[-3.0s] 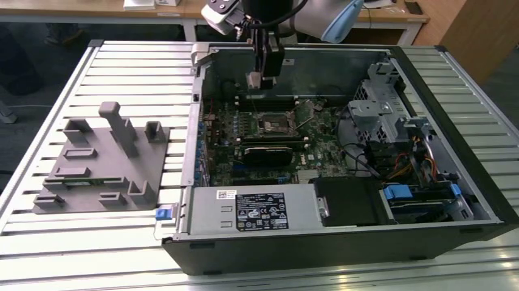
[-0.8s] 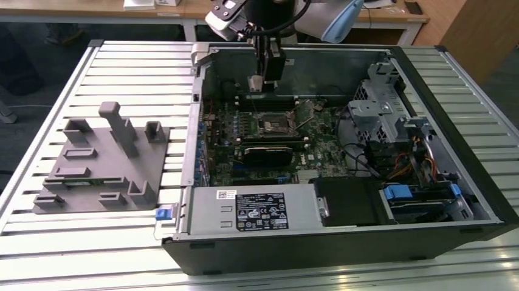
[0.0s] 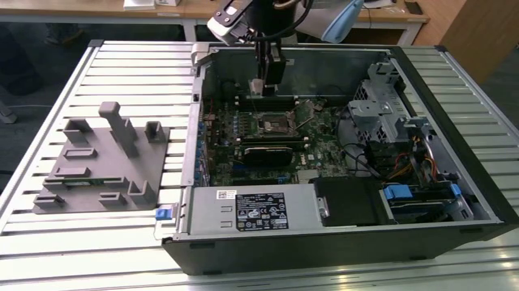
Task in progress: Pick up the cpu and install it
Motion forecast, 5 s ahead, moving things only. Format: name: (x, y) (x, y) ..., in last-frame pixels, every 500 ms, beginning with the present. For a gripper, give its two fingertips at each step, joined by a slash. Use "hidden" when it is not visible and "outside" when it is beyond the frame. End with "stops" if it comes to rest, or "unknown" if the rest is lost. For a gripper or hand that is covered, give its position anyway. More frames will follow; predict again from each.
square silver CPU: (264, 86) (265, 87) (265, 88) (265, 89) (265, 90) (266, 91) (266, 92) (268, 93) (270, 95) stops
gripper: (267, 100)/(263, 85) (267, 101)/(263, 86) (267, 102)/(263, 87) (268, 103)/(264, 88) (268, 104)/(265, 89) (269, 104)/(265, 89) (269, 105)/(266, 90) (271, 105)/(268, 91) (274, 108)/(270, 93) stops

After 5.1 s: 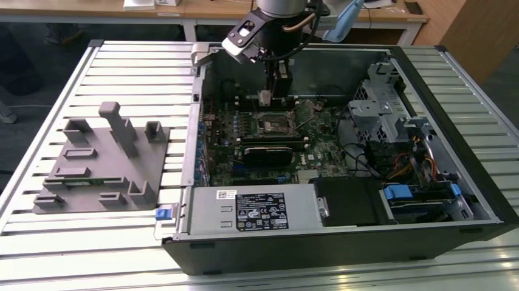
square silver CPU: (271, 98) (271, 99) (272, 100) (272, 101) (273, 102) (274, 104) (275, 105) (275, 105) (275, 106) stops
gripper: (274, 110)/(271, 95) (274, 110)/(271, 96) (274, 112)/(271, 97) (274, 113)/(271, 98) (275, 115)/(272, 100) (278, 116)/(274, 102) (278, 117)/(275, 103) stops

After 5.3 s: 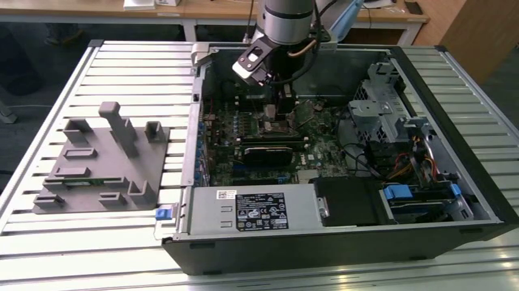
square silver CPU: (276, 111) (276, 113) (276, 115) (276, 117) (276, 118) (276, 120) stops
gripper: (279, 122)/(276, 108) (278, 125)/(275, 111) (278, 127)/(275, 113) (278, 128)/(276, 114) (278, 129)/(275, 115) stops

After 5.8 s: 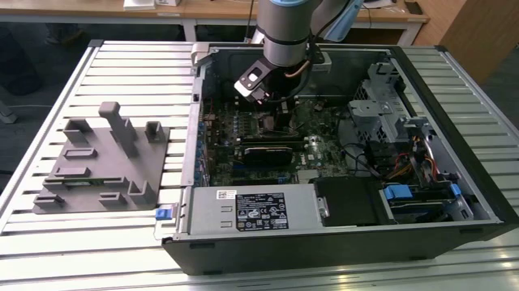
gripper: (277, 133)/(275, 120) (277, 133)/(275, 120) (277, 133)/(275, 120) (278, 134)/(275, 119) (278, 134)/(275, 119) (278, 133)/(275, 117) (277, 130)/(275, 119) (277, 126)/(276, 121) (277, 123)/(277, 122) stops

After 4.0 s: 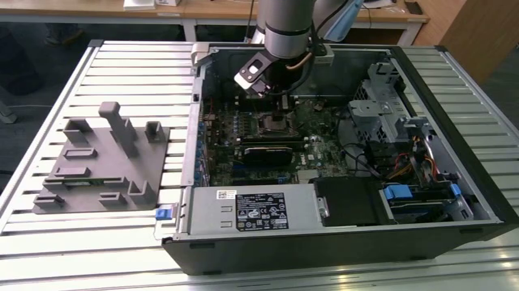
gripper: (277, 123)/(277, 122) (277, 122)/(277, 121) (277, 121)/(277, 121) (277, 121)/(277, 120) (277, 120)/(277, 120) (277, 119)/(277, 119) (277, 119)/(277, 118) (277, 118)/(277, 118) (277, 117)/(277, 117) (278, 115)/(278, 115) (278, 112)/(278, 112)

